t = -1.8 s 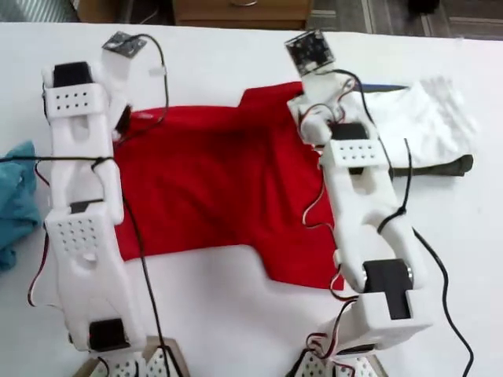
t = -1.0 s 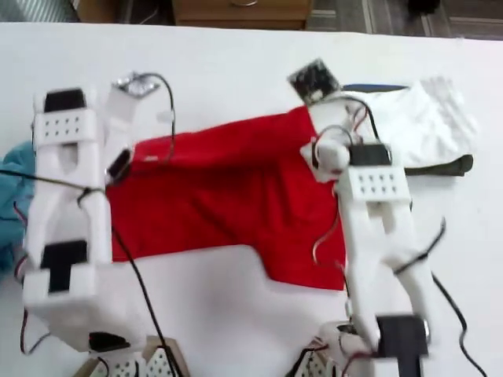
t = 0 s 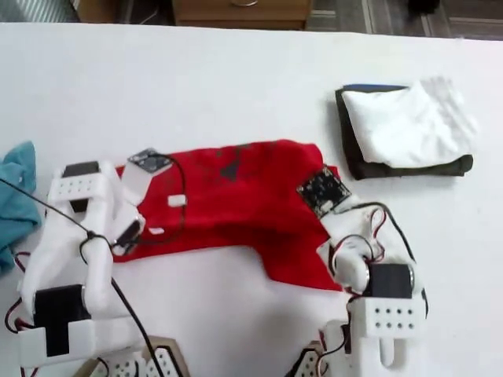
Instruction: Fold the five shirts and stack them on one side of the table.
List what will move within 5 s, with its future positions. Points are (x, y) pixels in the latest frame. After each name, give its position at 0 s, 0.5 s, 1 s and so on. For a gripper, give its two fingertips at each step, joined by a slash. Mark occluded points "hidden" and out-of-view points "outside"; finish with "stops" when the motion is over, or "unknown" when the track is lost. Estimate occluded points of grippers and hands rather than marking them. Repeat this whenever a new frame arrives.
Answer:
red shirt: (238, 209) (238, 210) (238, 210) (238, 210) (238, 210) (238, 210) (233, 208) (228, 205) (222, 202) stops
left gripper: (115, 251)/(119, 251) (122, 259)/(127, 259) (121, 259)/(130, 262) (113, 248)/(136, 257) (94, 199)/(108, 192) (132, 186)/(141, 188) (121, 182)/(128, 183) (110, 178)/(116, 178) (99, 174)/(104, 173) (98, 207)/(103, 207) (91, 199)/(96, 198)
right gripper: (342, 279)/(337, 278) (339, 291)/(334, 290) (338, 290)/(331, 288) (348, 274)/(332, 269) (346, 232)/(327, 225) (314, 167)/(296, 172) (307, 162)/(291, 166) (301, 157)/(286, 159) (295, 152)/(281, 153) (302, 159)/(294, 160) (308, 152)/(301, 153)

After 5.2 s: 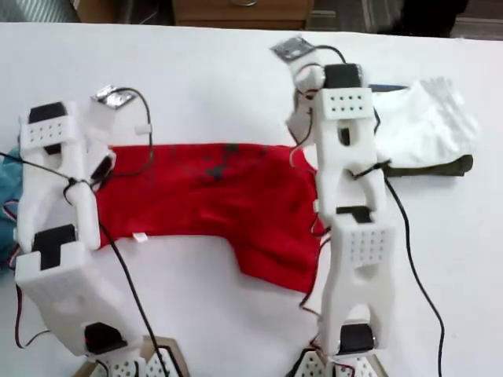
red shirt: (220, 203) (220, 203) (220, 203) (220, 202) (220, 202) (220, 202) (220, 203) (220, 203) (219, 201) (214, 194) (209, 187)
left gripper: (90, 188)/(95, 188) (103, 194)/(109, 194) (111, 202)/(117, 201) stops
right gripper: (308, 145)/(301, 145) (290, 209)/(282, 212) (273, 250)/(266, 254) (264, 254)/(257, 256) (262, 255)/(255, 257) (264, 265)/(257, 268) (271, 282)/(264, 286) (276, 290)/(270, 294) (272, 272)/(266, 275) (274, 228)/(269, 231) (277, 184)/(271, 186)

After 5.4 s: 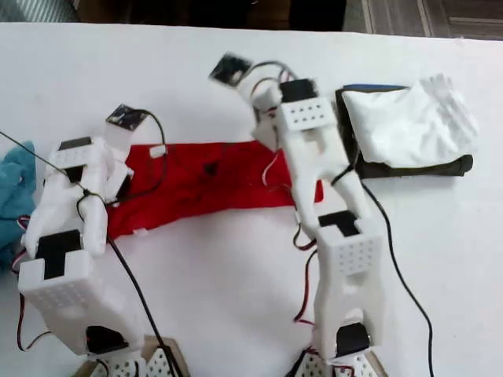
red shirt: (204, 182) (205, 181) (205, 182) (204, 182) (204, 182) (205, 183) (206, 185) (205, 185) (204, 185) (209, 185) (188, 187)
left gripper: (112, 203)/(118, 203) (112, 203)/(118, 203) (112, 203)/(118, 203) (112, 203)/(118, 203) (112, 203)/(118, 203) (112, 203)/(118, 203) (108, 201)/(115, 200) (85, 188)/(98, 185) (81, 197)/(108, 197) (100, 200)/(122, 199) (80, 193)/(87, 191)
right gripper: (279, 149)/(273, 151) (285, 166)/(279, 169) (268, 170)/(262, 173) (255, 165)/(247, 169) (269, 161)/(262, 164) (296, 183)/(290, 186) (320, 197)/(313, 200) (336, 233)/(327, 236) (354, 265)/(345, 268) (358, 284)/(350, 285) (358, 287)/(350, 288)

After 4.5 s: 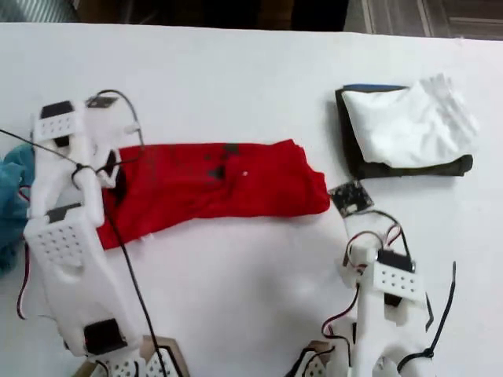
red shirt: (209, 185) (188, 187) (160, 188) (188, 184) (207, 181) (215, 179) (213, 180) (213, 180) (214, 183) (214, 187) (215, 188)
left gripper: (100, 200)/(122, 199) (80, 193)/(87, 191) (69, 180)/(76, 179) (159, 166)/(165, 166) (216, 165)/(222, 167) (247, 163)/(254, 165) (218, 149)/(230, 151) (122, 129)/(134, 127) (104, 170)/(115, 168) (85, 211)/(95, 208) (78, 225)/(88, 222)
right gripper: (358, 284)/(350, 285) (358, 287)/(350, 288) (358, 287)/(350, 288) (358, 287)/(350, 288) (358, 287)/(350, 288) (358, 287)/(350, 288) (357, 281)/(349, 283) (347, 256)/(337, 257) (304, 242)/(294, 245) (261, 227)/(251, 232) (249, 198)/(239, 202)

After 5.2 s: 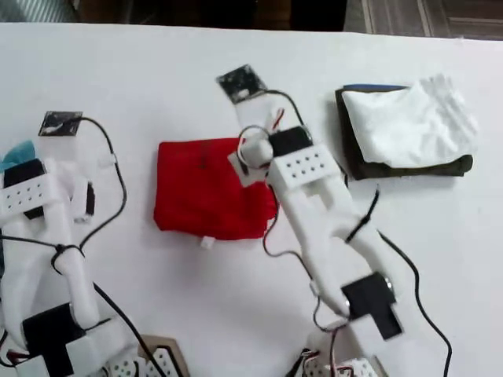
left gripper: (78, 222)/(88, 220) (158, 221)/(168, 224) (161, 230)/(171, 232) (157, 206)/(167, 207) (159, 176)/(169, 178) (159, 159)/(170, 160) (146, 146)/(157, 146) (133, 134)/(145, 132) (91, 139)/(102, 136) (79, 141)/(89, 137) (78, 141)/(88, 137)
right gripper: (255, 181)/(244, 185) (251, 152)/(241, 155) (252, 144)/(242, 146) (256, 132)/(246, 135) (261, 163)/(250, 167) (267, 197)/(255, 200) (273, 197)/(259, 201) (279, 198)/(262, 201) (264, 179)/(238, 185) (262, 177)/(234, 185) (254, 182)/(242, 186)

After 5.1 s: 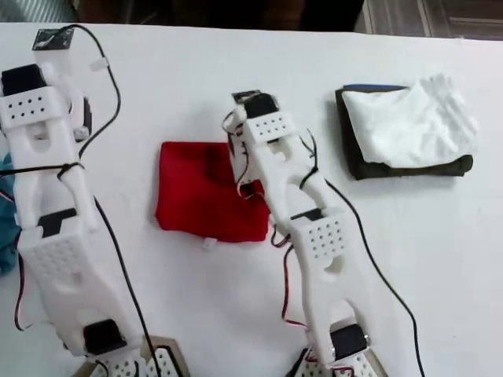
red shirt: (217, 191) (276, 154) (338, 120) (387, 106) (403, 113) (405, 117) stops
left gripper: (78, 141)/(88, 137) (74, 142)/(85, 139) (73, 143)/(83, 139) (72, 143)/(82, 139) (67, 144)/(77, 140) (66, 145)/(76, 141) (66, 145)/(76, 141) (66, 145)/(76, 141) (54, 149)/(64, 144) (36, 155)/(46, 149) outside
right gripper: (252, 183)/(244, 186) (291, 149)/(283, 153) (349, 127)/(340, 130) (409, 121)/(400, 122) (441, 123)/(433, 123) (449, 127)/(441, 126) (452, 128)/(443, 126) (464, 110)/(450, 104) (442, 110)/(428, 104) (431, 113)/(419, 109) (427, 89)/(414, 84)

